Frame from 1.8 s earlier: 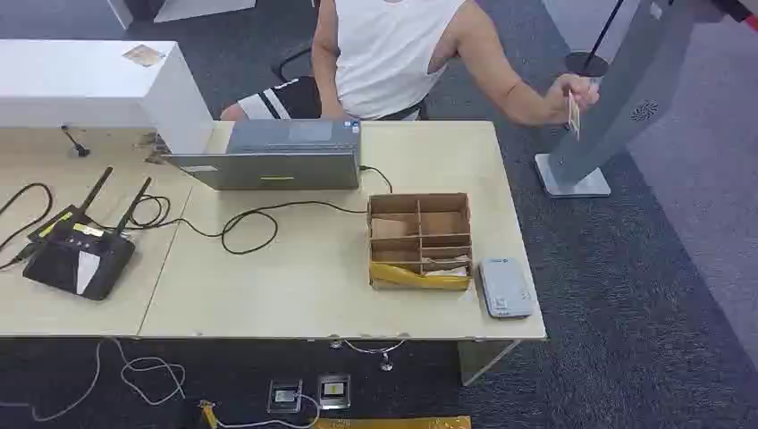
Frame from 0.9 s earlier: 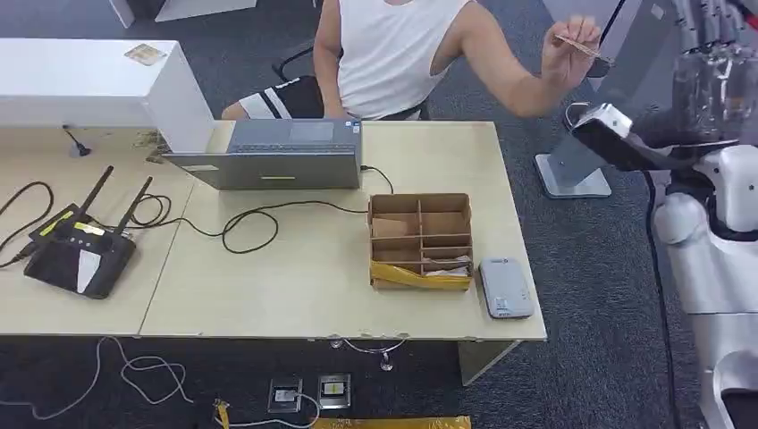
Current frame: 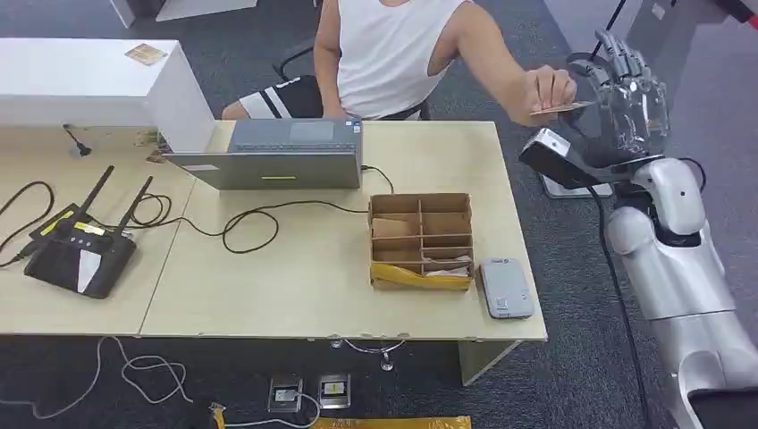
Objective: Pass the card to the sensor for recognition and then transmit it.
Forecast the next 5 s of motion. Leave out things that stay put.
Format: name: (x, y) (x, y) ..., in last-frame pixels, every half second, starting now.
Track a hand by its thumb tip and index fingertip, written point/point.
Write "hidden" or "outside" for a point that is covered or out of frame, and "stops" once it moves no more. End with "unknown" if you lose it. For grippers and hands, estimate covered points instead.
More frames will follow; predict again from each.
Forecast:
yellow printed card: (563, 108) (570, 118) (568, 139) (570, 188) (554, 237) (533, 263) (524, 269) (518, 268) (515, 265) (524, 236) (579, 139)
hand (human) on the left: (535, 108)/(546, 107) (497, 115)/(507, 116) (434, 163)/(433, 167) (417, 174)/(412, 178) (416, 174)/(410, 180) (416, 175)/(410, 181) (416, 175)/(410, 181) (416, 175)/(410, 181) (416, 175)/(410, 181) (413, 172)/(417, 180) (515, 124)/(516, 140)
right hand (robot): (566, 111)/(573, 63) (577, 116)/(579, 98) (574, 136)/(572, 119) (576, 188)/(572, 173) (558, 238)/(554, 225) (536, 264)/(533, 251) (526, 269)/(523, 257) (521, 268)/(515, 257) (519, 265)/(513, 255) (528, 235)/(524, 223) (583, 140)/(584, 121)

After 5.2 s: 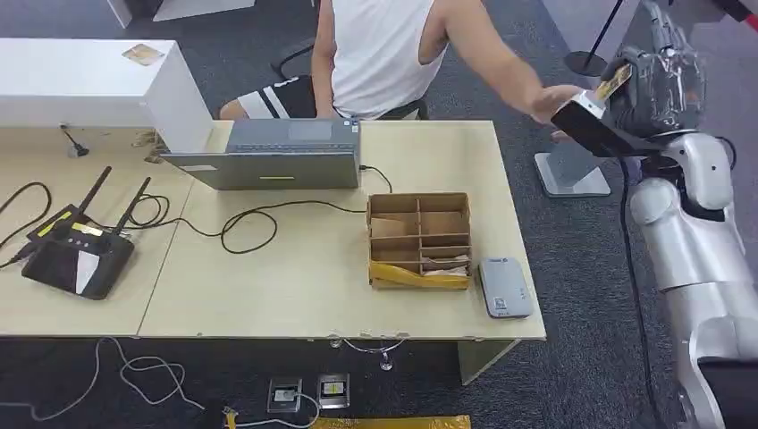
yellow printed card: (614, 82) (578, 70) (528, 106) (479, 143) (439, 172) stops
hand (human) on the left: (583, 92)/(580, 114) (577, 46)/(586, 60) (531, 88)/(538, 99) (485, 130)/(491, 138) (448, 162)/(452, 168) stops
right hand (robot): (617, 85)/(621, 62) (583, 71)/(580, 50) (544, 109)/(551, 68) (505, 146)/(522, 86) (464, 204)/(487, 128) (450, 261)/(448, 212) (456, 282)/(456, 214) (459, 281)/(463, 211) (455, 276)/(459, 210) (445, 267)/(452, 209) (446, 263)/(448, 218)

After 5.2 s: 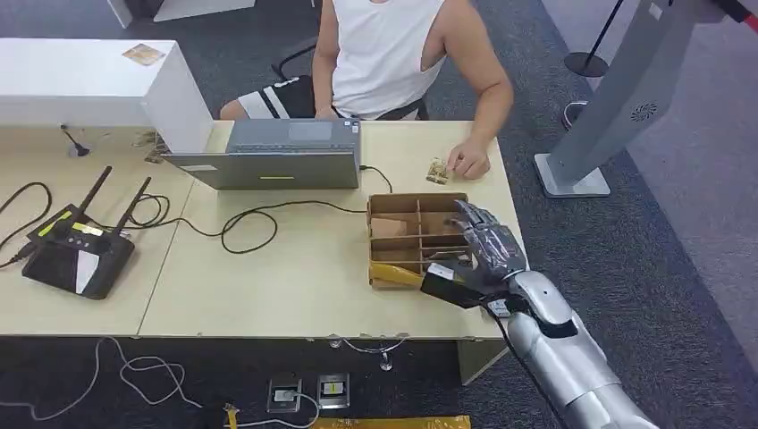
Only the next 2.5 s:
white card: (445, 257) (444, 250) (464, 222) (483, 193) (525, 129) (573, 57)
hand (human) on the left: (449, 165)/(454, 171) (449, 165)/(454, 171) (450, 164)/(455, 170) (451, 163)/(456, 170) (503, 119)/(510, 127) (568, 64)/(577, 73)
right hand (robot): (447, 262)/(447, 222) (455, 252)/(452, 237) (474, 223)/(471, 207) (494, 193)/(490, 178) (533, 132)/(532, 115) (577, 63)/(579, 44)

